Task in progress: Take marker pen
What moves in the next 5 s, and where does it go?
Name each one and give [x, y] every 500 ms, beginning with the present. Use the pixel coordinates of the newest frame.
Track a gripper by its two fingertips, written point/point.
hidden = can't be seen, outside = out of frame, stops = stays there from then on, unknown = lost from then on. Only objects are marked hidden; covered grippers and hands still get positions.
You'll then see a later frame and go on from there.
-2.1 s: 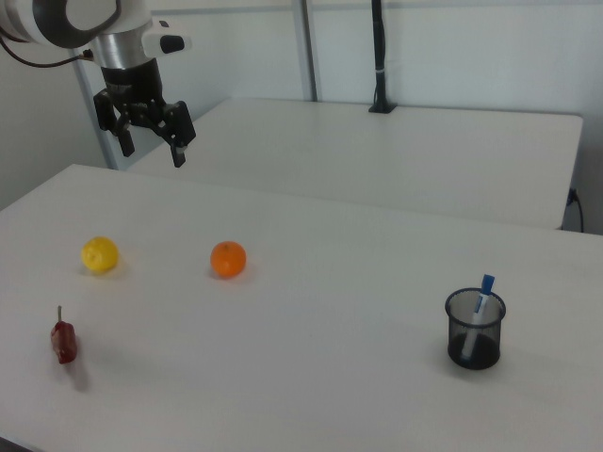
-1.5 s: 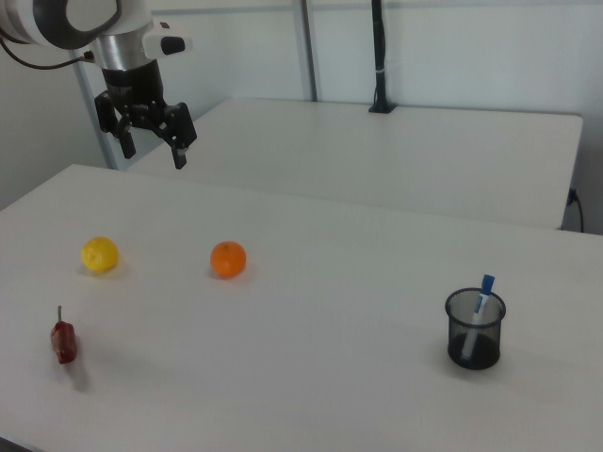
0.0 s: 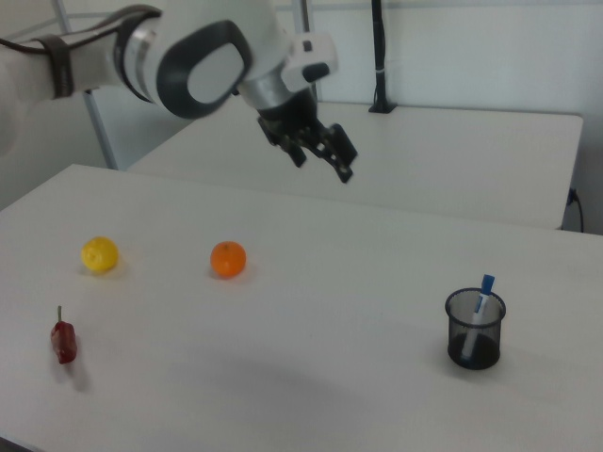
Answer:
blue and white marker pen: [477, 318] [477, 318] [477, 318] [477, 318] [477, 318] [477, 318] [476, 317] [475, 316] [474, 314] [480, 304] [486, 277]
gripper: [346, 177]/[304, 164] [409, 219]/[367, 201] [455, 282]/[413, 260] [496, 299]/[454, 275] [518, 298]/[475, 275] [508, 292]/[472, 272] [508, 285]/[476, 267] [503, 284]/[485, 274] [498, 279]/[491, 275] [503, 270]/[496, 266] [518, 239]/[510, 235]

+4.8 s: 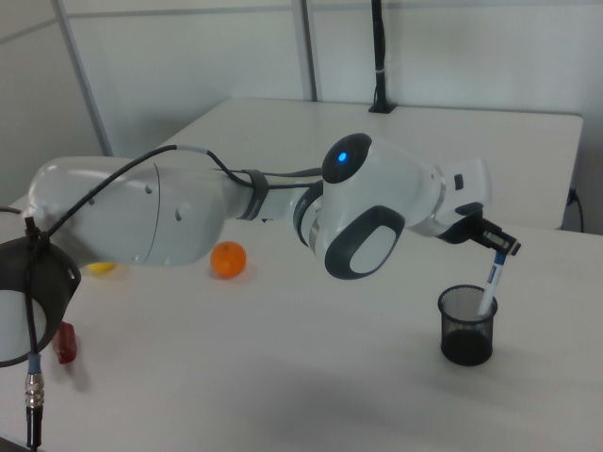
blue and white marker pen: [490, 290] [474, 249] [391, 233] [308, 218] [231, 225] [157, 248] [161, 279] [163, 299] [164, 309] [165, 316] [164, 316]
gripper: [516, 249]/[509, 245] [504, 208]/[496, 204] [440, 176]/[432, 172] [340, 182]/[332, 179] [240, 195]/[233, 192] [185, 227]/[177, 224] [183, 257]/[176, 255] [185, 278]/[179, 276] [188, 288]/[181, 285] [200, 283]/[172, 275] [205, 227]/[168, 213]

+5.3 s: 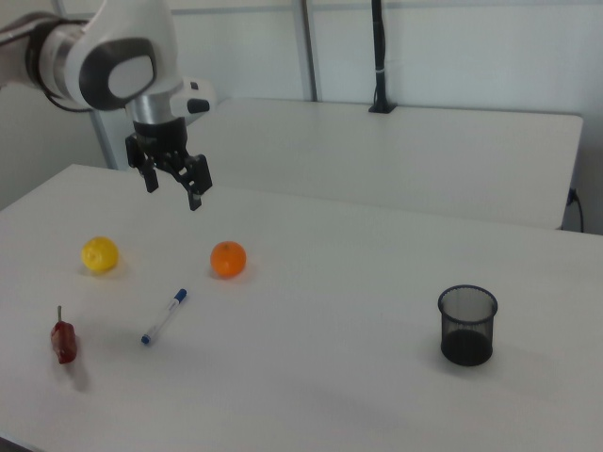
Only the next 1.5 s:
gripper: [195, 207]/[155, 191] [168, 187]/[126, 168] [167, 175]/[125, 159] [189, 177]/[145, 166]

